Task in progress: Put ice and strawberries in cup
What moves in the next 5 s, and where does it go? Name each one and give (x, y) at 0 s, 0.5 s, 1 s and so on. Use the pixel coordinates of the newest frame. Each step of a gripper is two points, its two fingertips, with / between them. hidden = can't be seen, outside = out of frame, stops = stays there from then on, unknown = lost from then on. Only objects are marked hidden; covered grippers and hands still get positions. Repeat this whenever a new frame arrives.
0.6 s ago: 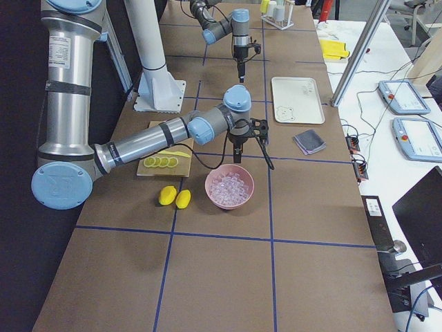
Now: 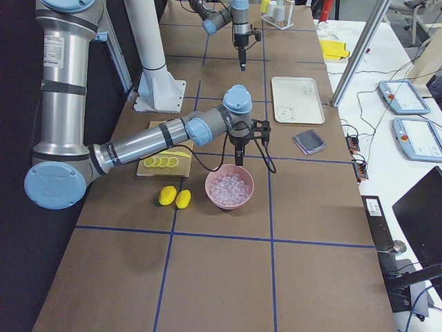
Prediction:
robot's left gripper: (240, 68)/(241, 72) (241, 37)/(238, 42) (244, 1)/(239, 6) outside outside outside outside outside outside outside outside
robot's right gripper: (242, 144)/(240, 164) (245, 179)/(248, 201) (241, 200)/(246, 225) (241, 204)/(246, 228) (232, 209)/(236, 235) (228, 212)/(231, 237) (229, 212)/(232, 237) (235, 211)/(239, 236) (233, 214)/(237, 239) (235, 211)/(239, 236) (233, 209)/(239, 234)

